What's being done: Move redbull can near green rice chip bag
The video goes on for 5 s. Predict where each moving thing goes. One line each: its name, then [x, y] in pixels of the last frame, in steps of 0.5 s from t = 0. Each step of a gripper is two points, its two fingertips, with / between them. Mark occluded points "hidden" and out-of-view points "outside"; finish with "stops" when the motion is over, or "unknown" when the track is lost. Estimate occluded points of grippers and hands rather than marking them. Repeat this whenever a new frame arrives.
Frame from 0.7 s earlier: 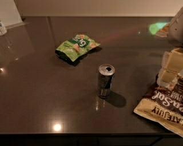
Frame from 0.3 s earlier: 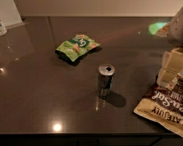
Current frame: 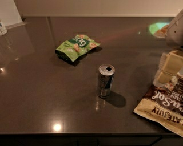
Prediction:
redbull can: [105, 81] [105, 81] [105, 81] [105, 81] [105, 81] [105, 81] [105, 80] [104, 77] [103, 69] [102, 59] [101, 52]
robot gripper: [157, 84]/[154, 35] [143, 86]/[144, 39] [131, 90]/[132, 44] [121, 93]/[121, 48] [115, 94]/[115, 50] [110, 93]/[110, 54] [106, 86]/[106, 59] [102, 79]/[103, 62] [100, 69]/[102, 54] [99, 59]/[101, 46] [98, 51]/[101, 39]

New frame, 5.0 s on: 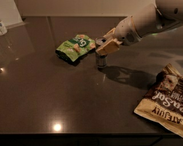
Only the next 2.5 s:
redbull can: [101, 52] [98, 48] [96, 46] [95, 45] stops
robot gripper: [98, 51]/[101, 39] [95, 47]/[98, 35] [93, 44]/[96, 33] [93, 42]/[96, 32] [93, 42]/[96, 32] [95, 47]/[103, 27]

